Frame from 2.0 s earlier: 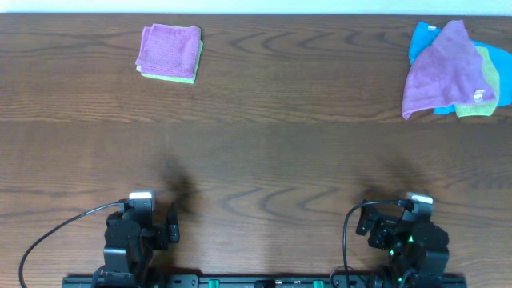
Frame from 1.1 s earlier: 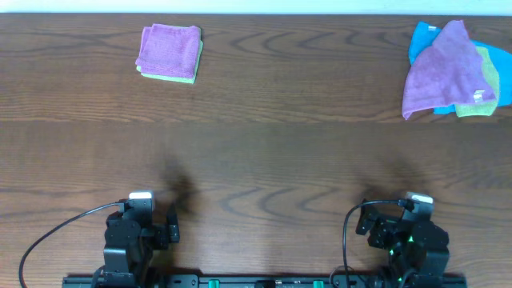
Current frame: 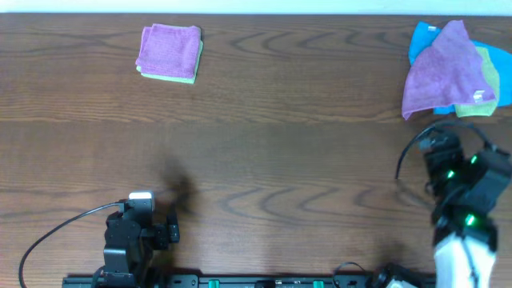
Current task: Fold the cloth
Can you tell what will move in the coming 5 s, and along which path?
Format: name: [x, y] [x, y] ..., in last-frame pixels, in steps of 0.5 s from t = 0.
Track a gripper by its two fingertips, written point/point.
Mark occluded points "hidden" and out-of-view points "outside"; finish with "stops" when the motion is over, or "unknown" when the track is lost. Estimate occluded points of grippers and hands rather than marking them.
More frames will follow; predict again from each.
purple cloth: [446, 73] [446, 73] [446, 73] [446, 73] [446, 73] [445, 69] [434, 65] [300, 73] [319, 47] [287, 97] [262, 134]
robot's right gripper: [433, 124]/[441, 159] [449, 85]/[453, 115] [443, 91]/[436, 121] [445, 80]/[436, 106] [432, 86]/[423, 111] [424, 96]/[424, 96] [411, 64]/[411, 64] [286, 52]/[286, 52] outside [258, 150]/[285, 142] [267, 145]/[307, 138]

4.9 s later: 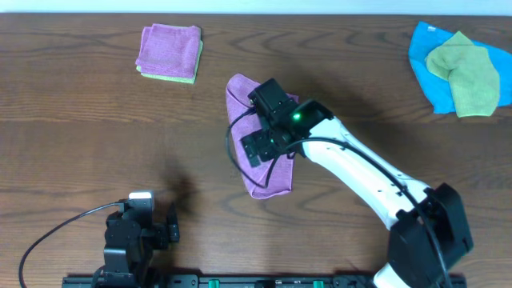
robot's left gripper: [132, 206]/[172, 206] [132, 206]/[172, 206] [132, 206]/[172, 206] [132, 203]/[172, 202] [182, 194]/[208, 196] [191, 182]/[215, 180] [217, 157]/[256, 159] [229, 126]/[264, 135] [249, 149]/[281, 163] [258, 132]/[288, 149] [263, 114]/[289, 133]
robot's right gripper: [251, 152]/[287, 139] [277, 170]/[317, 168] [289, 184]/[327, 189] [287, 191]/[326, 194] [290, 193]/[328, 198] [310, 177]/[346, 192] [336, 163]/[372, 181] [363, 143]/[397, 157] [367, 146]/[400, 159] [366, 143]/[399, 156] [367, 140]/[400, 152]

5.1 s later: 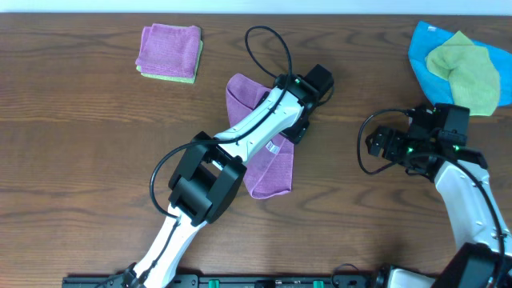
purple cloth: [262, 134] [262, 134] [262, 134] [262, 134] [258, 133] [249, 136] stops
robot's left gripper: [262, 114]/[288, 132] [261, 122]/[290, 141] [264, 129]/[284, 144] [274, 132]/[274, 132] [233, 125]/[234, 126] [184, 140]/[214, 156] [171, 158]/[196, 171] [219, 134]/[250, 145] [203, 111]/[234, 114] [217, 126]/[244, 126] [209, 125]/[237, 122]
robot's right gripper: [368, 138]/[400, 151] [369, 137]/[403, 149] [370, 137]/[403, 149] [370, 137]/[403, 149] [370, 137]/[403, 150] [368, 140]/[400, 153] [355, 140]/[386, 150] [288, 140]/[290, 140] [271, 137]/[271, 137] [279, 128]/[279, 128] [275, 132]/[275, 132]

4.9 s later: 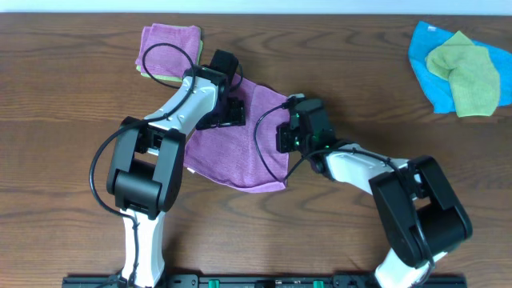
purple cloth: [245, 136] [248, 134] [251, 133] [254, 133] stops
robot's left gripper: [210, 125]/[238, 122] [202, 132]/[227, 126] [200, 139]/[226, 129] [195, 133]/[228, 121] [156, 167]/[196, 170] [138, 186]/[182, 186] [144, 188]/[187, 187] [171, 180]/[208, 177] [188, 171]/[221, 159] [206, 165]/[207, 165] [206, 165]/[207, 165]
robot's right gripper: [277, 129]/[277, 129] [289, 128]/[289, 128] [300, 131]/[300, 131] [284, 124]/[321, 125] [291, 184]/[326, 203] [306, 171]/[339, 196] [284, 174]/[311, 197] [281, 179]/[306, 202] [282, 178]/[307, 198] [280, 175]/[305, 194] [289, 189]/[302, 210]

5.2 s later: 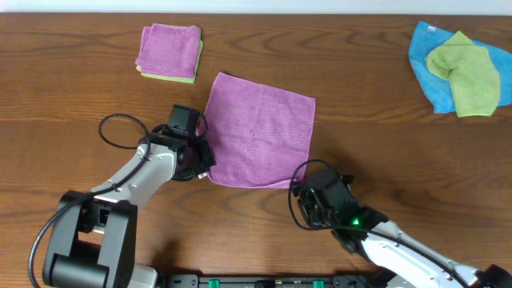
purple cloth: [256, 133] [256, 133] [256, 133] [260, 132] [269, 129] [272, 130] [272, 127] [273, 123] [273, 127] stops
robot's left gripper: [206, 165]/[207, 165] [207, 164]/[207, 164] [208, 161]/[209, 161] [214, 160]/[214, 160] [229, 148]/[230, 148] [235, 159]/[236, 159] [235, 152]/[236, 152] [226, 138]/[227, 138] [223, 150]/[224, 150] stops
robot's right gripper: [292, 185]/[299, 202] [292, 173]/[297, 190] [290, 180]/[291, 182] [289, 168]/[289, 168] [304, 167]/[304, 167] [320, 164]/[320, 164] [317, 149]/[317, 149] [323, 152]/[323, 152] [315, 153]/[324, 160] [313, 177]/[323, 189] [321, 184]/[328, 193]

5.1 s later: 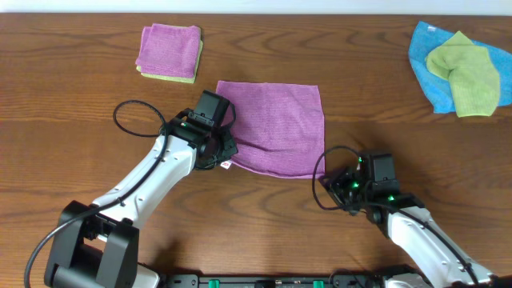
purple cloth: [274, 129] [273, 130] [273, 130] [273, 130] [273, 129] [273, 128] [273, 127] [273, 115] [273, 113] stops
robot's left gripper: [225, 153]/[226, 152] [225, 153]/[225, 152] [224, 152]/[225, 152] [223, 152]/[224, 152] [223, 152]/[224, 151] [223, 152]/[224, 151] [228, 145]/[229, 144] [226, 124]/[227, 124] [231, 119]/[231, 118] [232, 108]/[233, 108] [233, 105]/[233, 105]
robot's right gripper: [319, 177]/[326, 187] [311, 174]/[316, 182] [303, 180]/[307, 189] [307, 175]/[312, 184] [310, 176]/[314, 183] [317, 176]/[320, 179] [318, 162]/[318, 162] [329, 147]/[329, 147] [332, 133]/[332, 133] [326, 109]/[326, 109] [330, 107]/[330, 107]

